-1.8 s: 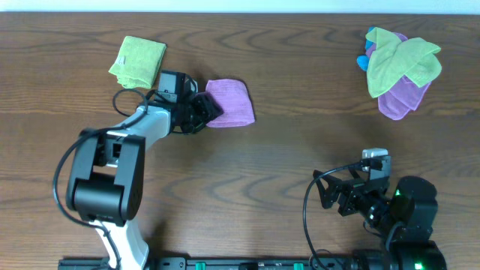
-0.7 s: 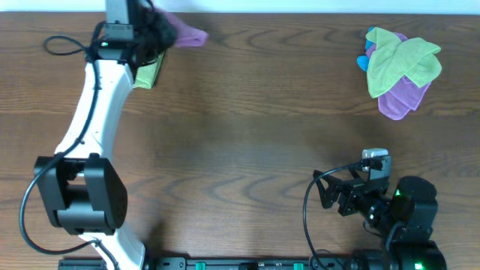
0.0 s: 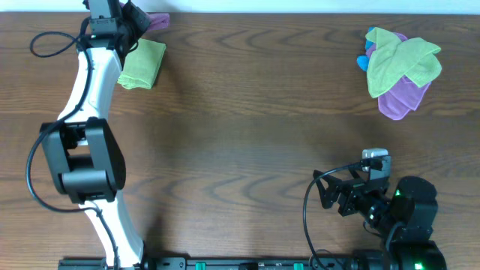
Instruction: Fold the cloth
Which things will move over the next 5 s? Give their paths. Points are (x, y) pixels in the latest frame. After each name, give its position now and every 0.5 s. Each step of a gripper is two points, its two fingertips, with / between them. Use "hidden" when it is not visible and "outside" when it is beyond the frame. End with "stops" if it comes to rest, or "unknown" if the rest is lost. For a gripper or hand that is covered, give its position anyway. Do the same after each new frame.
folded purple cloth: (144, 21) (143, 32) (142, 38) (142, 45) (141, 52) (142, 58) (141, 60) (138, 64) stops
robot's left gripper: (139, 18)/(140, 18) (140, 25)/(140, 25) (136, 29)/(137, 28) (135, 36)/(135, 36) (138, 59)/(138, 59) (136, 74)/(142, 69) (131, 79)/(148, 66) (123, 67)/(144, 52) (128, 34)/(139, 25) (145, 49)/(145, 49) (145, 54)/(146, 54)

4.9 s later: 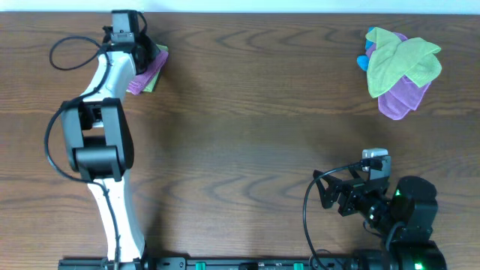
robot's left gripper: (145, 54)/(146, 54) (141, 45)/(142, 44) (141, 44)/(143, 42) (131, 39)/(139, 33) (114, 53)/(145, 36) (113, 61)/(145, 44) (111, 83)/(147, 68) (111, 117)/(148, 103) (103, 170)/(140, 155) (108, 184)/(146, 176) (108, 190)/(147, 184)

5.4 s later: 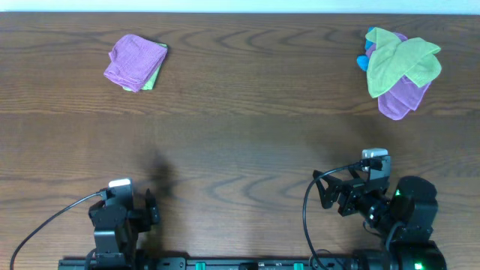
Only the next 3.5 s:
robot's right gripper: (315, 173)/(347, 167) (315, 173)/(347, 167) (315, 182)/(348, 178) (328, 189)/(365, 188) (335, 185)/(374, 182) stops

